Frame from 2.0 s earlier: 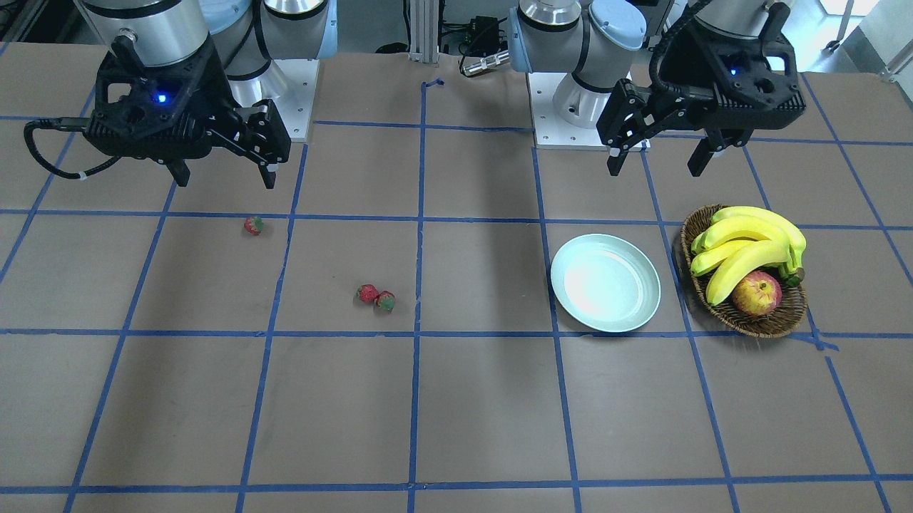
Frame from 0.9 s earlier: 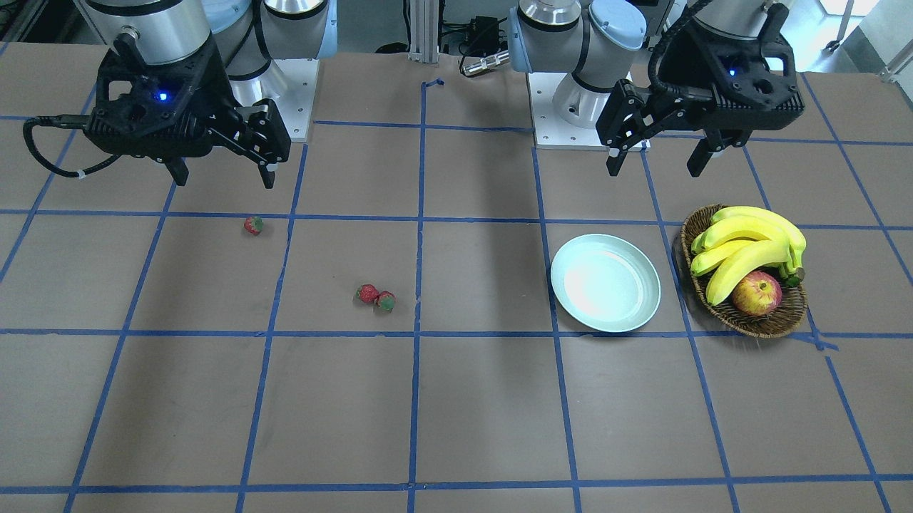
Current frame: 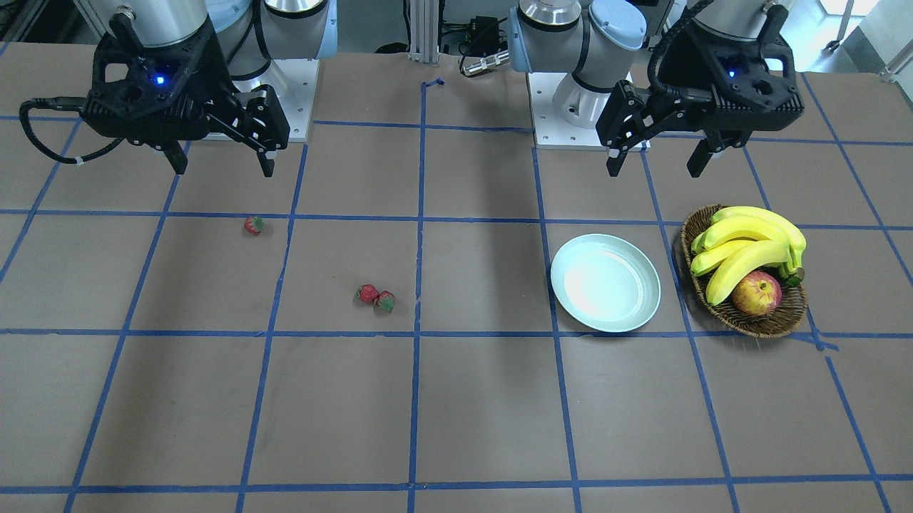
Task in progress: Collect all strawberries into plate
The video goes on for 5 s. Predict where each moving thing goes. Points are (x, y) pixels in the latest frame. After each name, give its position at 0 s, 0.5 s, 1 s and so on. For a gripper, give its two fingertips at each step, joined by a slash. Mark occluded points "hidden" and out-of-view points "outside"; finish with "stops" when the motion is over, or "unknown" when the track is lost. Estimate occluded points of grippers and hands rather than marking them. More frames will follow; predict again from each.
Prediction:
robot's right gripper: (268, 173)/(188, 170) (270, 170)/(190, 168) (270, 172)/(191, 170) (270, 175)/(191, 172) (271, 174)/(191, 171) (272, 176)/(192, 174) (307, 234)/(235, 235) (383, 282)/(325, 290) (400, 301)/(350, 311) (411, 298)/(368, 309) (403, 297)/(377, 304)

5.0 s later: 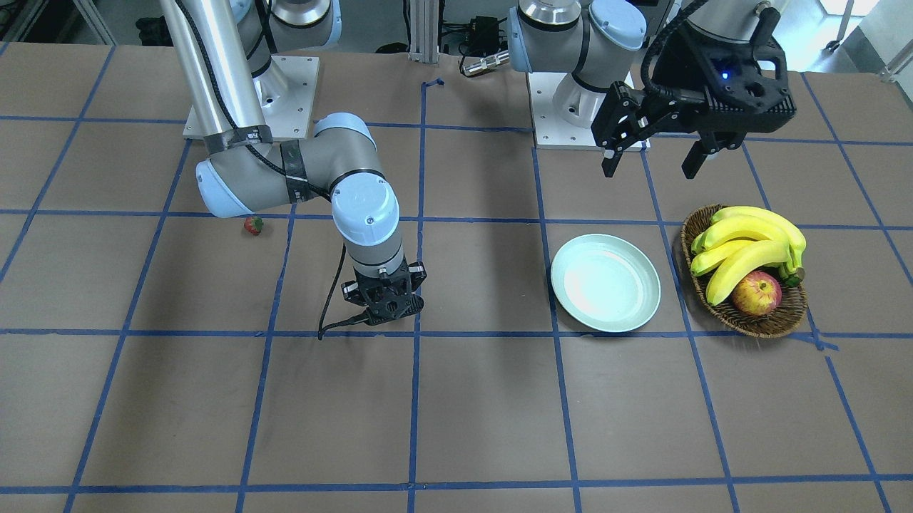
red strawberry: hidden hidden (368, 285) hidden hidden hidden hidden (370, 287) (395, 288) (419, 290) (439, 291)
robot's left gripper: (680, 174)/(607, 174) (681, 174)/(608, 173) (681, 174)/(608, 173) (682, 174)/(609, 173) (682, 174)/(609, 174) (682, 172)/(609, 171) (662, 175)/(592, 172) stops
robot's right gripper: (401, 297)/(379, 304) (420, 298)/(403, 302) (469, 283)/(453, 288) (480, 278)/(445, 287) (410, 285)/(358, 291) (389, 281)/(342, 283) (389, 282)/(350, 284) (386, 286)/(365, 288) (448, 282)/(427, 285) (463, 278)/(424, 285) (408, 258)/(355, 263)

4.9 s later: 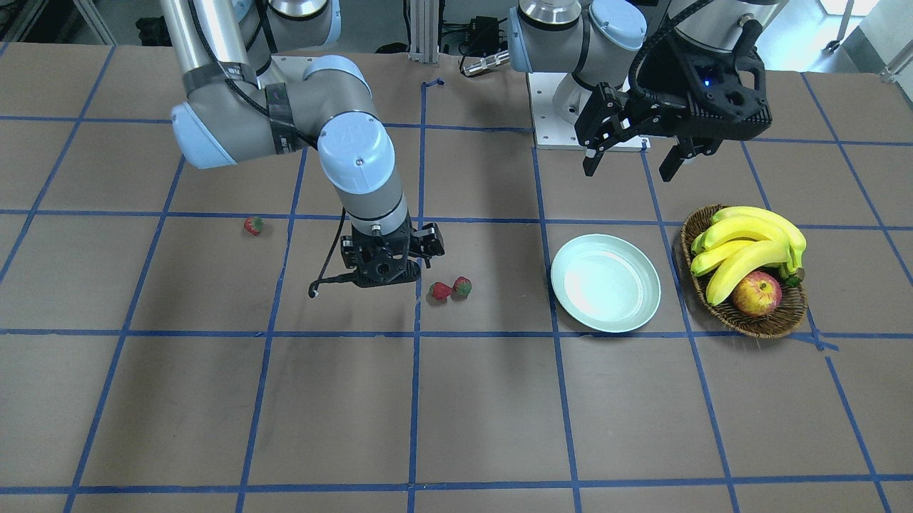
red strawberry: (462, 286) (462, 286) (462, 286) (462, 286) (462, 286) (462, 286) (462, 286) (462, 286) (469, 289) (496, 292) (550, 291)
red strawberry: (253, 225) hidden hidden (248, 227) (251, 242) (255, 261) (255, 265) (256, 266) (258, 266) (283, 270) (352, 281)
robot's left gripper: (657, 176)/(588, 172) (656, 192)/(587, 187) (603, 237)/(542, 230) (539, 278)/(493, 267) (501, 289)/(463, 277) (483, 288)/(445, 276) (481, 288)/(446, 277) (478, 288)/(452, 280) (473, 288)/(458, 283) (509, 302)/(493, 297) (597, 305)/(580, 303)
robot's right gripper: (424, 263)/(373, 270) (326, 241)/(274, 243) (272, 235)/(224, 236) (273, 230)/(231, 232) (256, 233)/(247, 234) (248, 244)/(244, 244) (265, 253)/(247, 255) (278, 266)/(238, 270) (277, 265)/(252, 268) (273, 267)/(255, 269) (318, 285)/(300, 286)

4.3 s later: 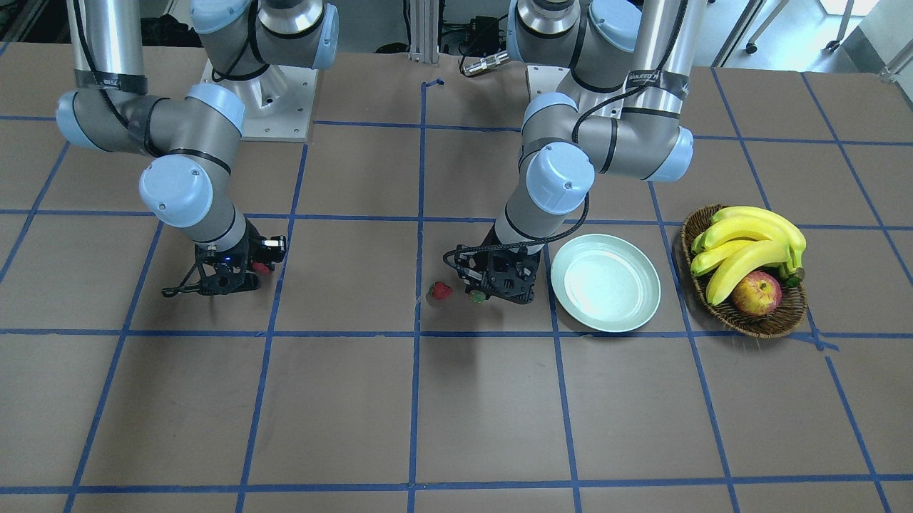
red strawberry: (478, 292) (531, 291) (585, 290) (632, 290) (630, 299) (629, 305) hidden hidden (623, 302) stops
red strawberry: (260, 266) (328, 277) (396, 288) (458, 298) (472, 303) (481, 306) stops
robot's left gripper: (485, 295)/(470, 290) (573, 307)/(556, 304) (626, 298)/(610, 296) (636, 288)/(620, 286) (652, 286)/(619, 282) (671, 289)/(622, 283) (632, 291)/(582, 287) (562, 303)/(513, 306) (513, 308)/(466, 315) (498, 311)/(462, 315) (486, 311)/(471, 312)
robot's right gripper: (273, 265)/(256, 267) (294, 278)/(276, 279) (385, 294)/(367, 295) (468, 295)/(449, 295) (488, 289)/(466, 290) (479, 265)/(425, 268) (406, 225)/(341, 227) (320, 186)/(246, 188) (284, 181)/(207, 183) stops

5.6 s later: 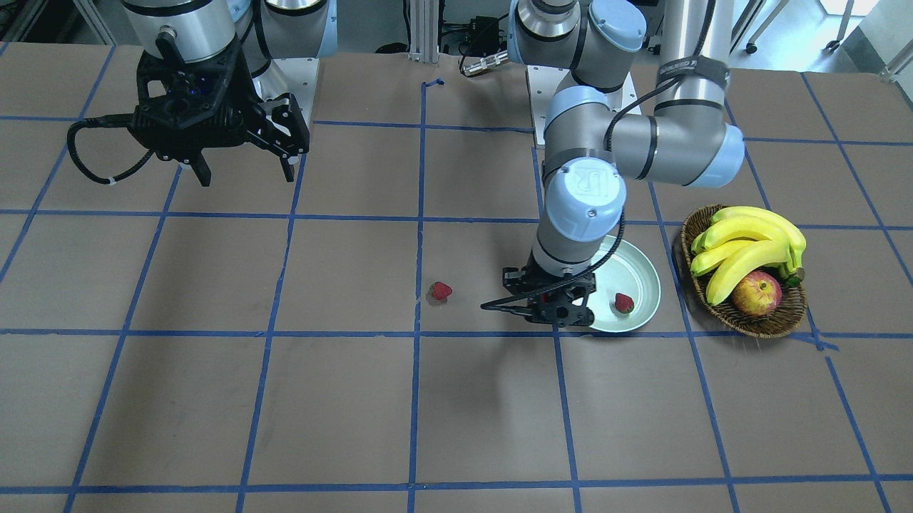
robot's left gripper: (546, 302)/(529, 302) (618, 293)/(602, 290) (622, 292)/(601, 289) (612, 287)/(567, 282) (533, 277)/(484, 280) (490, 285)/(444, 291) (471, 286)/(424, 294) (464, 287)/(418, 294) (454, 288)/(422, 293) (442, 288)/(425, 290) (481, 300)/(463, 301)

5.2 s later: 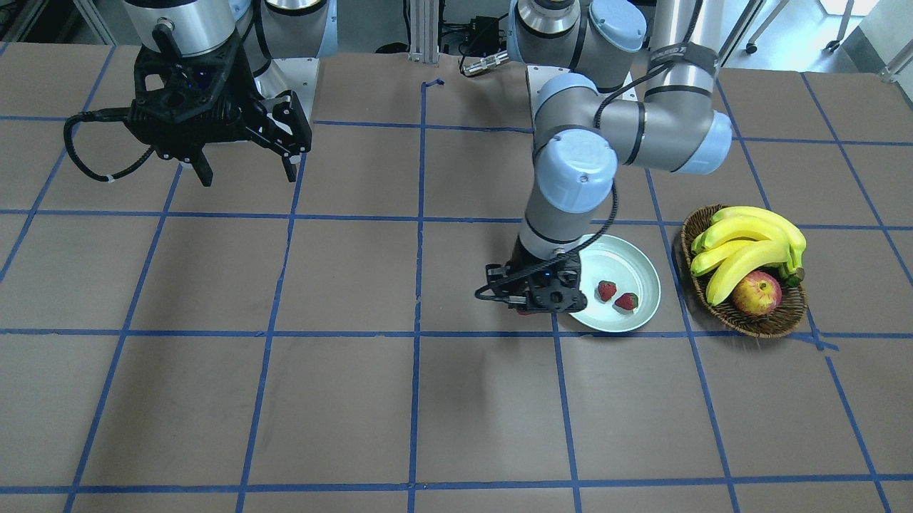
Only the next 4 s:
robot's left gripper: (525, 303)/(505, 304) (607, 304)/(588, 303) (607, 295)/(590, 293) (628, 291)/(586, 287) (668, 246)/(607, 240) (662, 194)/(592, 183) (660, 180)/(588, 169) stops

